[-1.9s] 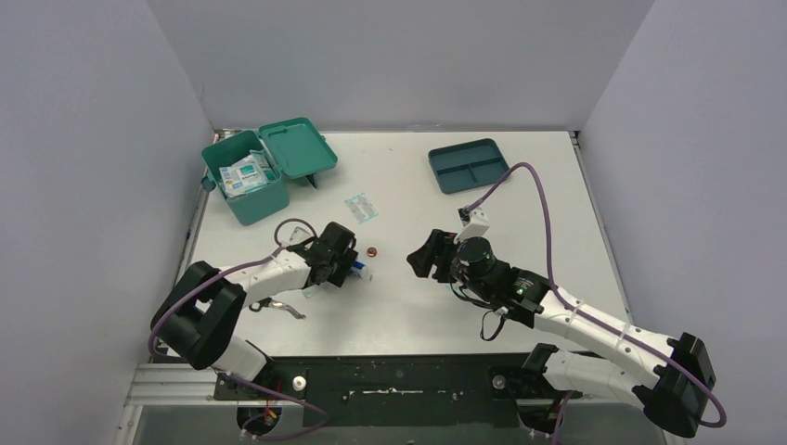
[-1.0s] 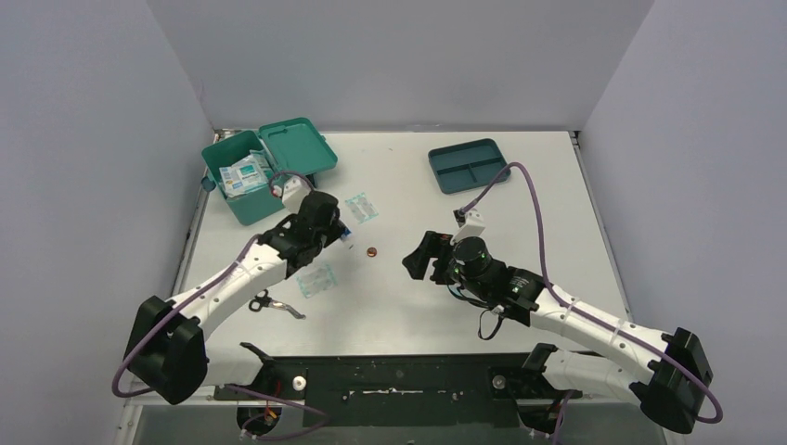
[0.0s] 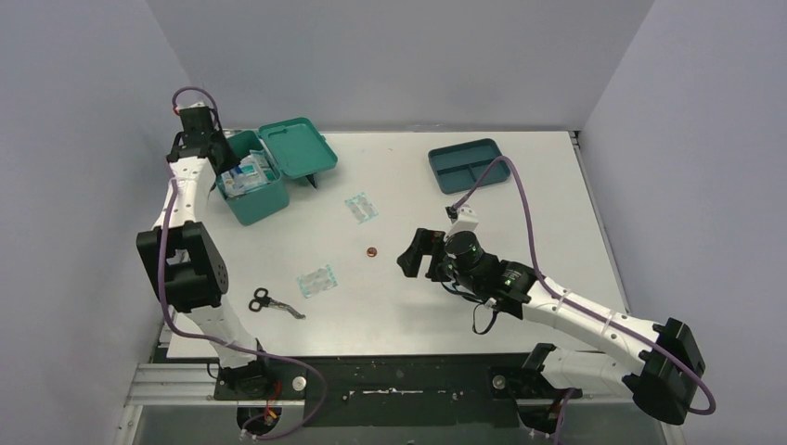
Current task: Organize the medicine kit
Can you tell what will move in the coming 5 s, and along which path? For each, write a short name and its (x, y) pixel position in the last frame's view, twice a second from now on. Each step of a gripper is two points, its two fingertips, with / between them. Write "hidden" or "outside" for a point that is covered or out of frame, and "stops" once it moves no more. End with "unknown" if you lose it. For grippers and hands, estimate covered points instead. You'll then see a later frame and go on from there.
robot's left gripper: (228, 165)/(232, 163) (232, 184)/(236, 182) (229, 184)/(240, 179) (218, 159)/(234, 152) (209, 199)/(223, 191) (212, 194)/(223, 187) (227, 204)/(232, 200) (233, 207)/(242, 199) (254, 183)/(269, 177) (325, 231)/(340, 232) (325, 239)/(348, 241)
robot's right gripper: (399, 260)/(430, 261) (396, 257)/(428, 259) (395, 256)/(427, 257) (399, 252)/(430, 254) (407, 249)/(439, 254) (405, 242)/(435, 249) (403, 242)/(431, 249) (403, 244)/(429, 251) (436, 206)/(452, 213) (447, 191)/(458, 200) (453, 184)/(461, 195)

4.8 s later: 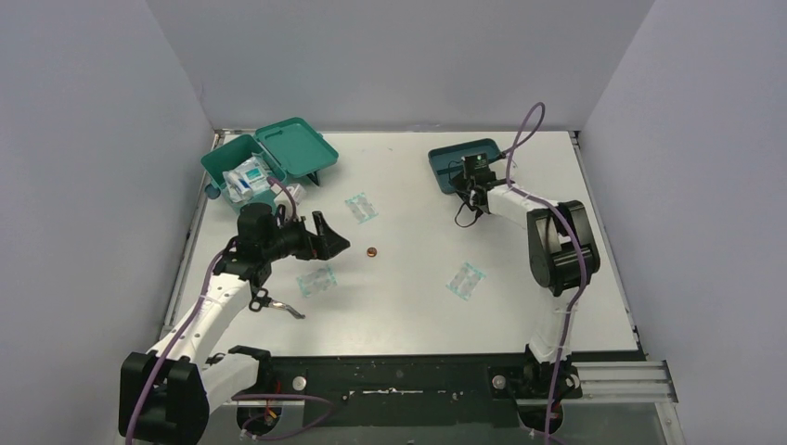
dark teal divided tray: (469, 165) (467, 166) (444, 184) (428, 207) (417, 233) stops
robot's left gripper: (326, 240)/(349, 242) (321, 243)/(345, 246) (307, 249)/(335, 250) (310, 248)/(337, 250) (312, 247)/(338, 250) stops
robot's right gripper: (454, 184)/(463, 195) (449, 187)/(454, 194) (447, 201)/(450, 203) (444, 247)/(448, 248) (440, 258)/(455, 259) (464, 259)/(479, 263) (471, 251)/(483, 255) (464, 246)/(473, 252) (464, 258)/(471, 264) stops

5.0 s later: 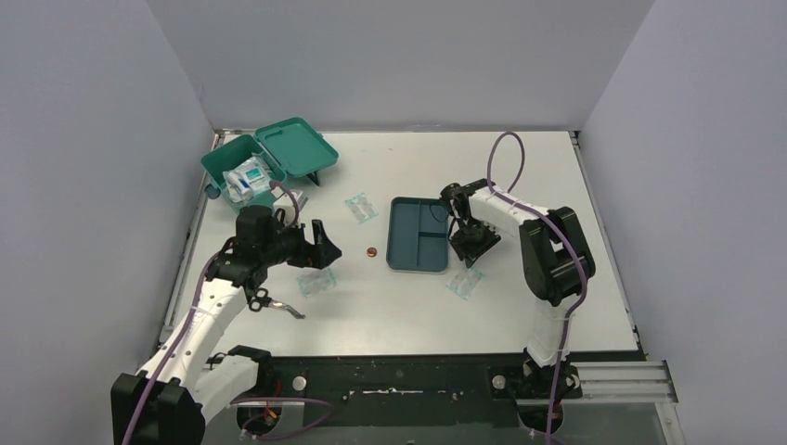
clear teal bandage packet: (465, 282) (465, 283) (468, 282) (452, 271) (439, 260) (435, 252) stops
robot's left gripper: (316, 247)/(340, 251) (316, 247)/(340, 251) (316, 246)/(340, 250) (315, 246)/(340, 250) (315, 246)/(339, 250) (314, 246)/(339, 250) (314, 245)/(339, 250) (314, 246)/(339, 250) (314, 245)/(339, 250) (304, 243)/(333, 246) (302, 261)/(325, 254)
robot's right gripper: (463, 261)/(467, 266) (466, 265)/(467, 266) (465, 265)/(465, 265) (449, 258)/(449, 258) (429, 239)/(429, 239) (423, 238)/(423, 238) (422, 237)/(422, 237) (425, 233)/(425, 233) (421, 233)/(430, 238) (409, 220)/(436, 230) (409, 227)/(441, 233)

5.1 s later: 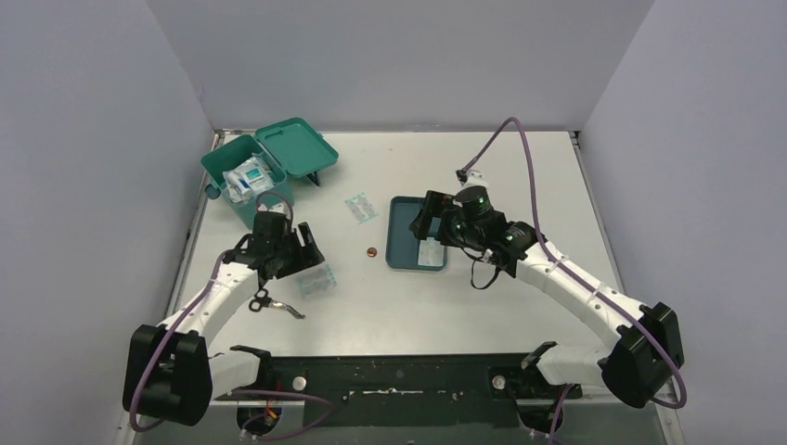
clear teal bandage packet: (316, 280) (316, 280) (330, 284) (347, 286) (353, 285) (353, 285) (357, 289) (366, 293) stops
robot's left gripper: (302, 266)/(322, 258) (299, 272)/(313, 267) (311, 278)/(321, 275) (349, 295)/(357, 292) (343, 267)/(352, 263) (339, 271)/(350, 270) (347, 277)/(351, 276) (364, 303)/(369, 301) (363, 277)/(367, 275) (351, 276)/(356, 274) (352, 279)/(356, 277)
robot's right gripper: (410, 227)/(442, 232) (413, 236)/(444, 240) (415, 232)/(445, 236) (418, 241)/(449, 245) (419, 243)/(446, 253) (416, 245)/(443, 256) (415, 246)/(442, 255) (417, 252)/(442, 260) (403, 274)/(419, 280) (390, 296)/(400, 299) (384, 295)/(393, 298)

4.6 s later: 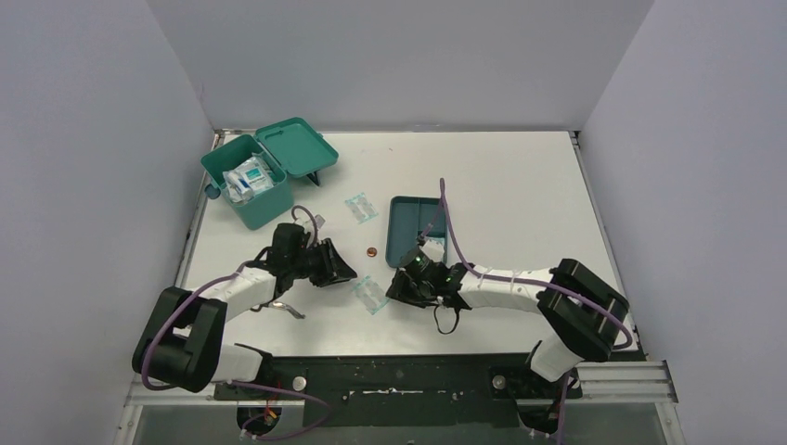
clear teal bandage packet: (370, 294) (369, 294) (364, 294) (371, 293) (383, 293) (409, 284) (423, 267) (424, 260) (423, 255) stops
robot's left gripper: (352, 277)/(356, 275) (352, 280)/(356, 278) (351, 281)/(356, 280) (348, 280)/(355, 278) (335, 264)/(359, 263) (320, 253)/(349, 256) (309, 241)/(339, 245) (303, 238)/(335, 241) (302, 240)/(334, 243) stops
robot's right gripper: (388, 295)/(398, 298) (383, 295)/(391, 297) (380, 294)/(382, 294) (386, 293)/(386, 293) (397, 286)/(397, 286) (422, 270)/(422, 270) (432, 252)/(432, 252) (436, 246)/(436, 246) (431, 232)/(431, 232) (425, 226)/(425, 226) (425, 224)/(425, 224)

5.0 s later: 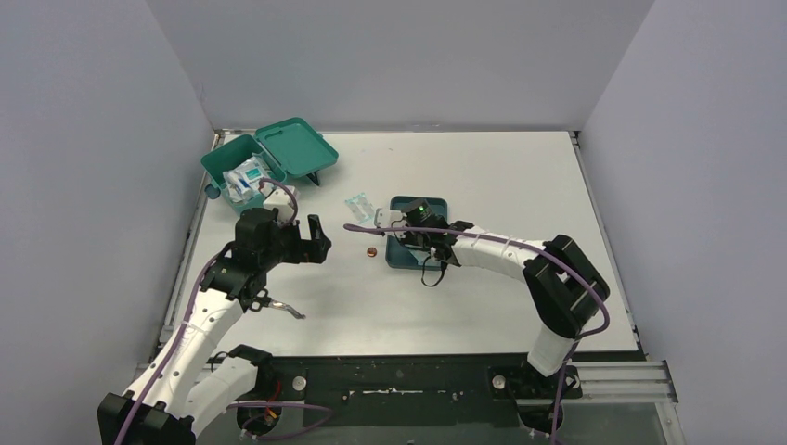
robot's left gripper: (297, 238)/(330, 241) (295, 239)/(328, 242) (311, 244)/(340, 249) (363, 234)/(385, 241) (398, 234)/(413, 237) (404, 236)/(416, 239) (414, 241)/(422, 243) (423, 252)/(431, 254) (419, 253)/(428, 256) (364, 218)/(380, 219) (354, 196)/(364, 197)
robot's right gripper: (426, 224)/(426, 224) (426, 228)/(428, 224) (421, 214)/(433, 202) (412, 242)/(441, 228) (432, 253)/(465, 250) (435, 252)/(468, 250) (437, 255)/(470, 254) (438, 255)/(471, 253) (440, 248)/(473, 253) (433, 252)/(465, 258) (433, 252)/(466, 257)

